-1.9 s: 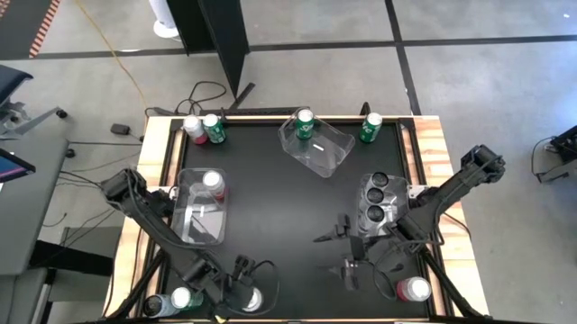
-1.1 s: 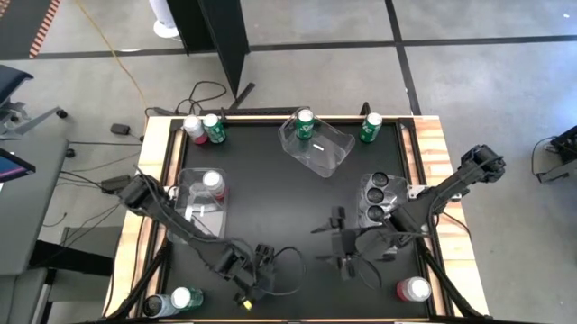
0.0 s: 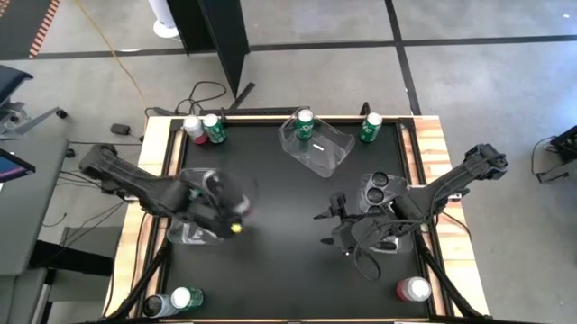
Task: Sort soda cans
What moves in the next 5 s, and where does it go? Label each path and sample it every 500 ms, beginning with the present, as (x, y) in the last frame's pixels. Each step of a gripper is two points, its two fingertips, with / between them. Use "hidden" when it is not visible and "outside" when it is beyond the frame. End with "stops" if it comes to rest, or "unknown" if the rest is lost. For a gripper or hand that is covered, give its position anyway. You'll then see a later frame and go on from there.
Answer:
white and red can: (238, 209) (227, 208) (216, 207) (214, 206) (215, 203) stops
left gripper: (243, 199)/(241, 220) (234, 198)/(228, 218) (224, 197)/(216, 216) (222, 196)/(214, 215) (224, 194)/(216, 213) (225, 193)/(217, 212) (225, 193)/(217, 212) (225, 192)/(217, 212) (226, 191)/(217, 212) (227, 186)/(215, 212) (229, 178)/(217, 211)
right gripper: (313, 218)/(320, 240) (315, 212)/(322, 235) (318, 207)/(323, 230) stops

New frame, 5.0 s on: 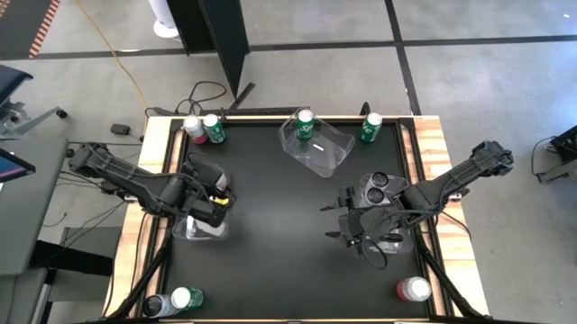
left gripper: (229, 178)/(217, 211) (227, 155)/(228, 187) (211, 125)/(233, 148) (195, 110)/(226, 124) (196, 111)/(225, 124) (196, 114)/(225, 126) (200, 120)/(226, 129) (203, 125)/(226, 130) (204, 128)/(226, 129) (204, 129)/(225, 127) (209, 127)/(229, 123)

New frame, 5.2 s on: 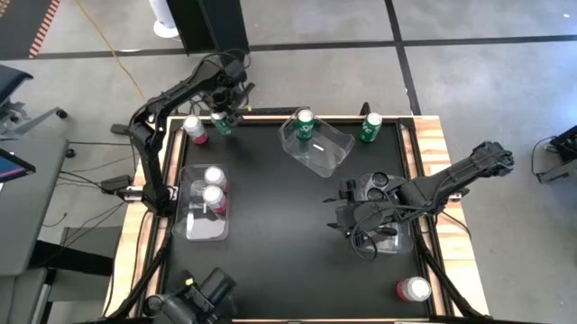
green soda can: (220, 121) (260, 118) (288, 132) stops
left gripper: (212, 125)/(232, 121) (256, 131)/(272, 117) (282, 146)/(299, 129) (284, 145)/(302, 129) (287, 145)/(304, 130) (288, 145)/(305, 131) (289, 144)/(306, 131) (289, 143)/(305, 130) (288, 143)/(304, 130) (284, 142)/(307, 134) (283, 137)/(309, 135)

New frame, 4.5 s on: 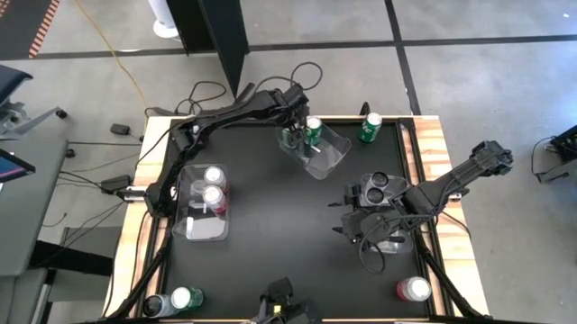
left gripper: (284, 142)/(307, 134) (283, 137)/(309, 135) (281, 124)/(302, 133) (269, 98)/(290, 121) (245, 69)/(285, 104) (252, 122)/(271, 151) (256, 175)/(252, 195) (249, 190)/(242, 212) stops
right gripper: (327, 205)/(332, 229) (327, 204)/(331, 227) (326, 184)/(327, 208) (338, 144)/(330, 166) (370, 119)/(348, 128) (383, 121)/(354, 123) (384, 126)/(356, 126) (382, 128)/(358, 126) (380, 130)/(360, 126) (378, 130)/(357, 127) (373, 130)/(352, 130)

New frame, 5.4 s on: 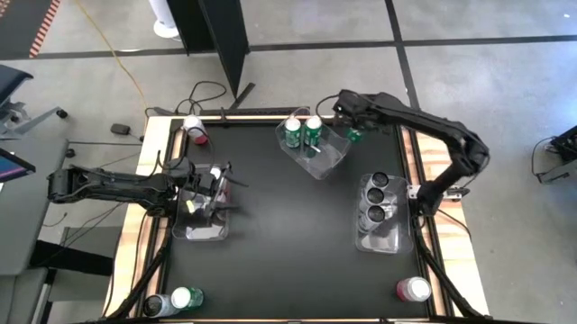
green soda can: (358, 129) (344, 133) (331, 137) (324, 140) stops
left gripper: (249, 186)/(242, 208) (250, 182)/(245, 203) (251, 178)/(247, 200) (251, 178)/(247, 200) (251, 178)/(247, 200) (251, 178)/(247, 199) (252, 173)/(249, 194) (252, 157)/(252, 178) (214, 112)/(229, 127) (187, 109)/(212, 119) (179, 111)/(209, 119)
right gripper: (366, 128)/(346, 135) (351, 130)/(334, 142) (338, 132)/(322, 147) (332, 136)/(314, 148) (332, 136)/(313, 149) (332, 137)/(312, 149) (331, 135)/(310, 151) (330, 132)/(304, 155) (316, 129)/(297, 159) (308, 127)/(300, 157) (321, 128)/(318, 158)

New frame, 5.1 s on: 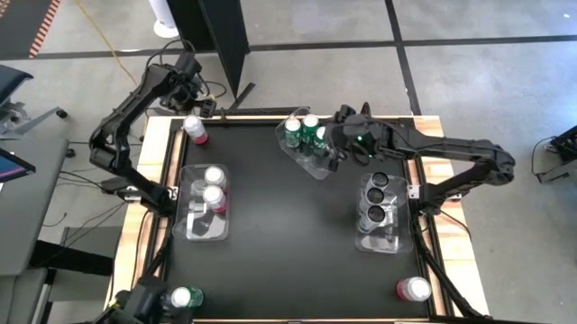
left gripper: (179, 112)/(209, 119) (179, 114)/(211, 120) (180, 119)/(212, 123) (181, 121)/(212, 124) (182, 120)/(210, 123) (180, 118)/(208, 121) (180, 121)/(208, 122) (181, 121)/(208, 122) (183, 122)/(209, 124) (186, 127)/(211, 129) (187, 129)/(210, 131)

